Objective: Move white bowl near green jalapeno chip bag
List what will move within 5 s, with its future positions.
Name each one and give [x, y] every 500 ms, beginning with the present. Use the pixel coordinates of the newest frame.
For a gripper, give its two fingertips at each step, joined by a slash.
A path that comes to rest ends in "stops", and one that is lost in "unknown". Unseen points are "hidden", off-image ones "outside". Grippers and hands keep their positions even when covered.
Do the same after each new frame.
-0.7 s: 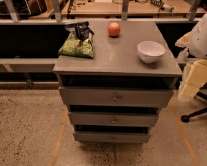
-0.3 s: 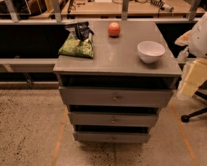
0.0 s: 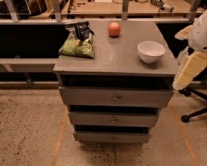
white bowl: [151, 52] [151, 52] [151, 52] [151, 52] [151, 52] [147, 51] [136, 49] [125, 47] [116, 46] [109, 47] [108, 48]
robot gripper: [176, 87]/[176, 36] [167, 69]/[169, 29] [160, 64]/[164, 28] [153, 64]/[158, 31] [146, 66]/[150, 40] [139, 65]/[142, 47] [129, 60]/[133, 45] [120, 55]/[123, 43] [111, 53]/[114, 42] [105, 54]/[108, 43] [111, 53]/[114, 36]

